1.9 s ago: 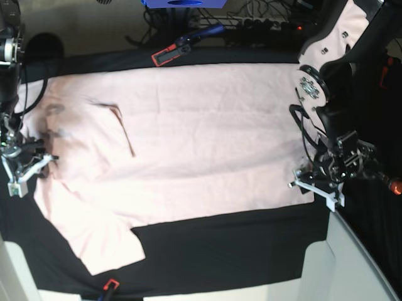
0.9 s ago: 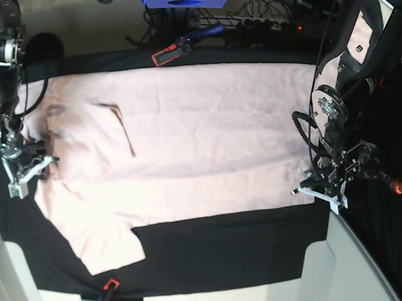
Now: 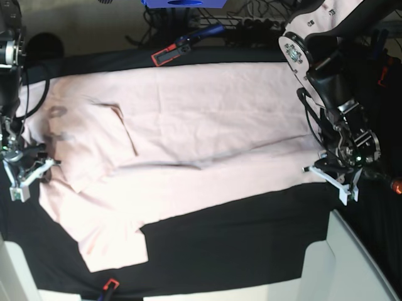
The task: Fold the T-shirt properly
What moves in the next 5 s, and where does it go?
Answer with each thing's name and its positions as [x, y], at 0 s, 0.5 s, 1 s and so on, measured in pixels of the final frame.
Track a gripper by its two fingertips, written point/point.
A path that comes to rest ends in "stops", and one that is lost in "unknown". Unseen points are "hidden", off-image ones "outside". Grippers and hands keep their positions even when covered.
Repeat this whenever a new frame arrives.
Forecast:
pale pink T-shirt: [161, 145] [160, 144] [156, 140] [154, 139] stops
robot's left gripper: [321, 166]/[320, 166] [307, 152]/[306, 152] [305, 124]/[304, 124] [309, 120]/[308, 120] [309, 120]/[308, 119] stops
robot's right gripper: [49, 179]/[48, 179] [47, 180]/[46, 180] [47, 180]/[46, 180] [49, 180]/[47, 179] [49, 181]/[48, 181] [62, 200]/[39, 202] [55, 212]/[34, 206] [61, 211]/[47, 207] [49, 214]/[49, 214] [59, 211]/[39, 205] [64, 203]/[54, 201]

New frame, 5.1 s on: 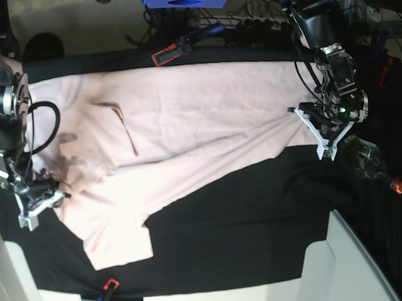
pale pink T-shirt: [154, 137] [153, 138] [155, 127] [156, 124] [158, 121] stops
robot's left gripper: [310, 117]/[309, 117] [310, 117]/[309, 116] [322, 128]/[321, 128] [328, 133]/[327, 133] [330, 122]/[329, 122] [338, 119]/[325, 116] [351, 146]/[335, 143] [350, 137]/[333, 135] [357, 132]/[340, 130] stops
robot's right gripper: [61, 203]/[57, 202] [47, 212]/[46, 212] [28, 203]/[27, 202] [18, 185]/[17, 185] [23, 156]/[22, 156] [29, 150]/[22, 148] [12, 169]/outside [66, 191]/[46, 192] [87, 197]/[64, 198] [99, 188]/[87, 189] [84, 189]/[83, 189]

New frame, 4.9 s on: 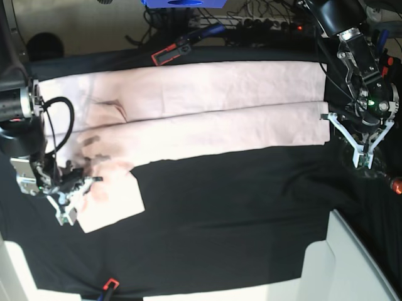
pale pink T-shirt: [158, 120] [158, 120] [158, 120] [158, 120] [158, 121] [162, 118] [167, 115] stops
robot's left gripper: [356, 130]/[339, 128] [354, 131]/[338, 129] [355, 130]/[339, 128] [356, 130]/[340, 128] [354, 132]/[338, 130] [350, 129]/[334, 127] [350, 133]/[334, 131] [350, 133]/[335, 131] [349, 131]/[333, 129] [328, 165]/[310, 161] [306, 162]/[288, 158]
robot's right gripper: [88, 187]/[88, 187] [72, 196]/[71, 196] [92, 191]/[75, 191] [83, 187]/[82, 187] [76, 194]/[75, 194] [63, 180]/[62, 180] [74, 134]/[73, 134] [58, 110]/[57, 110] [57, 104]/[56, 104] [68, 101]/[46, 101] [31, 126]/[5, 123]

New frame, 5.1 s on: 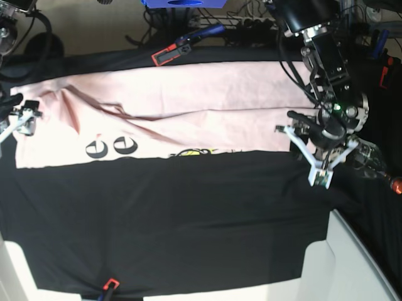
robot's left gripper: [311, 153]/[293, 149] [324, 121]/[307, 118] [321, 119]/[304, 117] [330, 115]/[315, 116] [321, 114]/[306, 116] [308, 115]/[304, 115] [318, 103]/[317, 103] [320, 90]/[319, 90] [324, 86]/[323, 86] [344, 95]/[329, 94] [346, 90]/[330, 93]
robot's right gripper: [32, 130]/[6, 127] [36, 130]/[10, 126] [37, 121]/[11, 117] [38, 119]/[11, 115] [38, 119]/[11, 115] [38, 119]/[11, 115] [51, 119]/[24, 118] [65, 119]/[37, 119] stops

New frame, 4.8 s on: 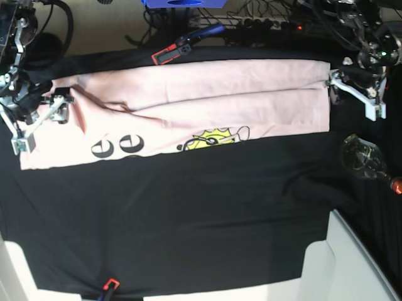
pale pink T-shirt: [169, 108] [169, 108] [169, 110] [169, 109] [170, 109] [153, 111] [138, 113] [131, 113] stops
robot's left gripper: [348, 93]/[331, 96] [338, 91]/[324, 95] [328, 96]/[312, 99] [313, 98]/[311, 98] [321, 101]/[319, 101] [265, 113]/[263, 113] [215, 114]/[213, 113] [178, 121]/[176, 120] [169, 117]/[167, 116] [157, 129]/[143, 118] [175, 150]/[175, 150]
robot's right gripper: [65, 118]/[37, 119] [66, 118]/[38, 119] [66, 121]/[38, 122] [66, 122]/[38, 122] [65, 122]/[38, 122] [66, 122]/[38, 122] [66, 122]/[38, 122] [65, 122]/[37, 122] [66, 122]/[38, 122] [65, 125]/[37, 125] [88, 120]/[59, 127]

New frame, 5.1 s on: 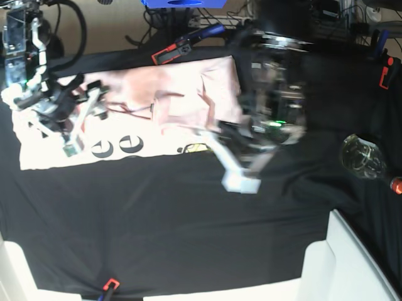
robot's left gripper: [214, 146]/[214, 146] [312, 122]/[312, 122] [337, 95]/[337, 95] [331, 93]/[331, 93] [329, 92]/[329, 92] [330, 92]/[330, 92] [329, 92]/[329, 92] [328, 93]/[328, 93] [327, 93]/[327, 93] [318, 93]/[317, 93] [278, 99]/[261, 103]
robot's right gripper: [105, 115]/[76, 125] [167, 95]/[144, 120] [187, 96]/[167, 122] [196, 102]/[177, 127] [195, 105]/[191, 112] [174, 86]/[172, 89] [160, 86]/[158, 89] [168, 85]/[140, 107] [178, 109]/[150, 126] [149, 87]/[147, 88] [164, 109]/[149, 117]

